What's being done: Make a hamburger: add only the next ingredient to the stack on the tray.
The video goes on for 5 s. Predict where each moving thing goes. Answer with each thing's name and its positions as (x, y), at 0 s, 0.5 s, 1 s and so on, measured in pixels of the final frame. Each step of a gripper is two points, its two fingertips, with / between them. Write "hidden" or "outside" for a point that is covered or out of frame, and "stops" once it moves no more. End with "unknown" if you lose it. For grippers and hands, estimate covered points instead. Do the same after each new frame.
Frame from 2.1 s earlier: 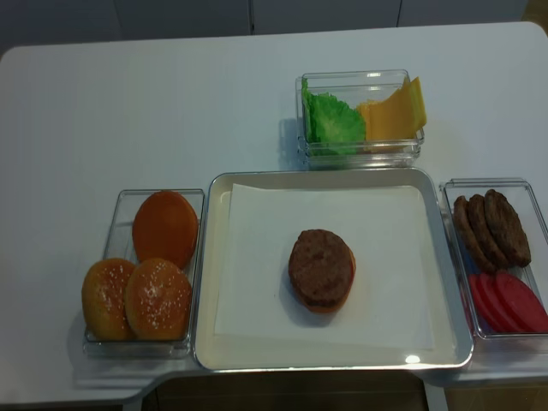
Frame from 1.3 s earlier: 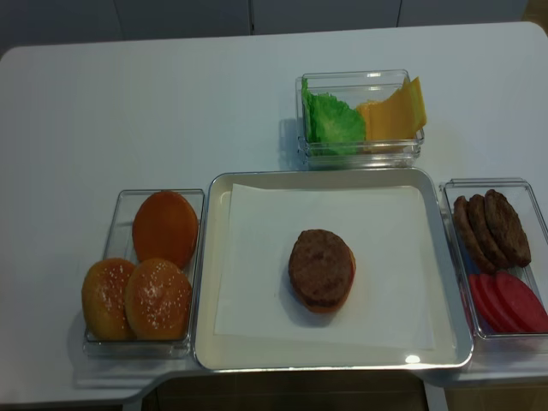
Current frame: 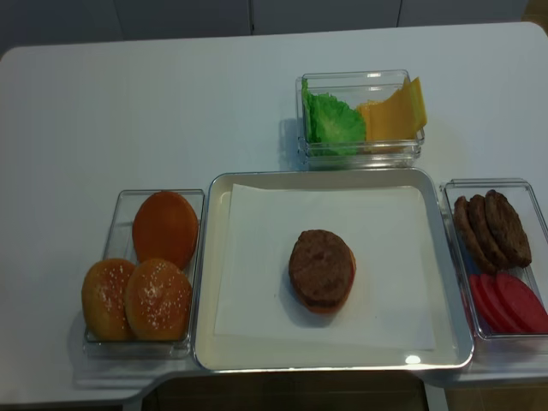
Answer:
black robot gripper: outside outside (446, 116)/(462, 120) (435, 117)/(451, 122) (423, 119)/(439, 124) (414, 121)/(429, 126) (415, 127)/(426, 130) stops

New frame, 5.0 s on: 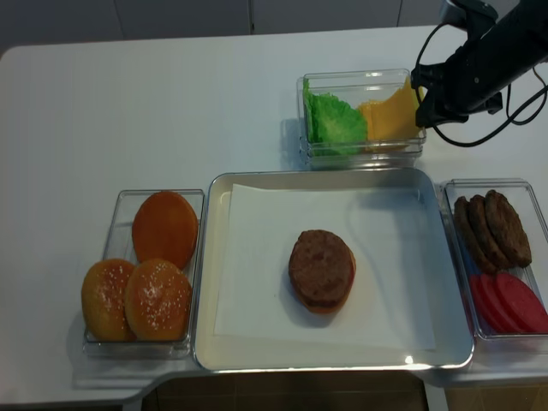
black robot gripper: (417, 125)/(423, 127) (419, 122)/(425, 123) (418, 127)/(425, 128) (416, 129)/(428, 131) (416, 130)/(428, 132) (419, 131)/(427, 133) (417, 129)/(429, 132) (416, 126)/(428, 130) (418, 124)/(423, 126) (421, 118)/(425, 120) (424, 110)/(428, 112)

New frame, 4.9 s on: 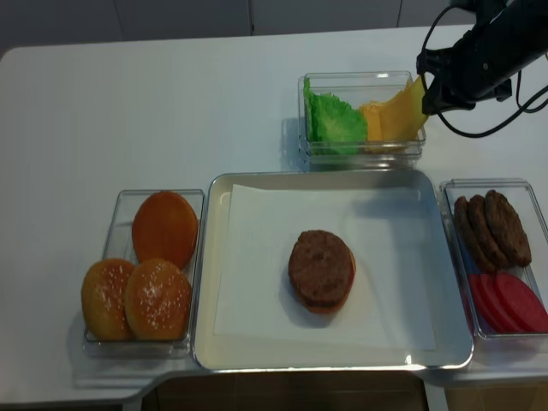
yellow cheese slice: (405, 115) (412, 107) (419, 99) (397, 112) (355, 140) (313, 168) (295, 199) (289, 213) (294, 224) (306, 254) (298, 257)
black robot gripper: (423, 112)/(427, 114) (427, 98)/(432, 100) (432, 84)/(436, 85) (407, 93)/(411, 95) (363, 119)/(368, 121) (320, 145)/(325, 147) (301, 176)/(306, 177) (293, 190)/(298, 191) (298, 201)/(303, 202) (310, 236)/(315, 236) (302, 244)/(307, 244)

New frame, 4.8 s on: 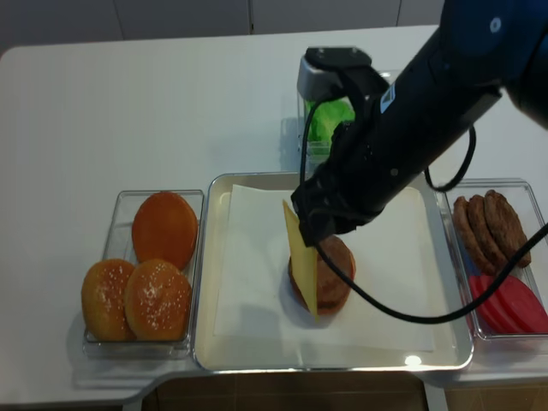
yellow cheese slice: (301, 259) (291, 253) (299, 259) (308, 259) (311, 263) (319, 260) (317, 264) stops
black robot gripper: (306, 245)/(311, 245) (293, 241)/(298, 241) (306, 242)/(311, 242) (325, 237)/(330, 237) (332, 241)/(337, 241) (340, 238)/(346, 237) (342, 245)/(347, 244) (341, 251)/(349, 248) (337, 254)/(352, 248) (372, 230)/(390, 223) (476, 178)/(492, 174)

